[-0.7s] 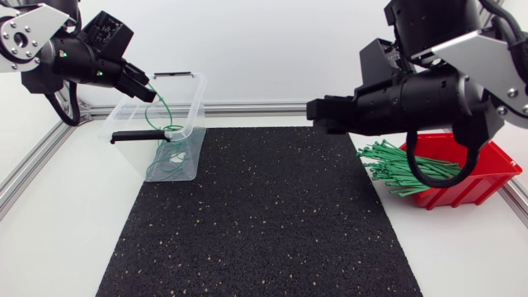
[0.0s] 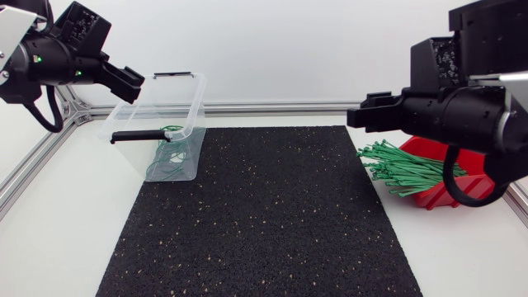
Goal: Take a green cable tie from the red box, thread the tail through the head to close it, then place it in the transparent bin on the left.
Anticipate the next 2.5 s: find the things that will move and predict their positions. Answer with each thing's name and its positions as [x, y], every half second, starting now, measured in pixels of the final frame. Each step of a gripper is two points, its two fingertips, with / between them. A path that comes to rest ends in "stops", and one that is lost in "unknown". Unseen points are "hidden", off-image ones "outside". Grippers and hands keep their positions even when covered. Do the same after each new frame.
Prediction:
robot's left gripper: [109, 58]/[147, 82] [72, 59]/[121, 84] [45, 68]/[102, 88] [17, 91]/[79, 99] [25, 132]/[83, 136] [53, 175]/[103, 177]
robot's right gripper: [356, 108]/[377, 106] [390, 112]/[435, 109] [420, 103]/[478, 100] [440, 121]/[501, 119] [425, 160]/[478, 158] [412, 180]/[459, 178]

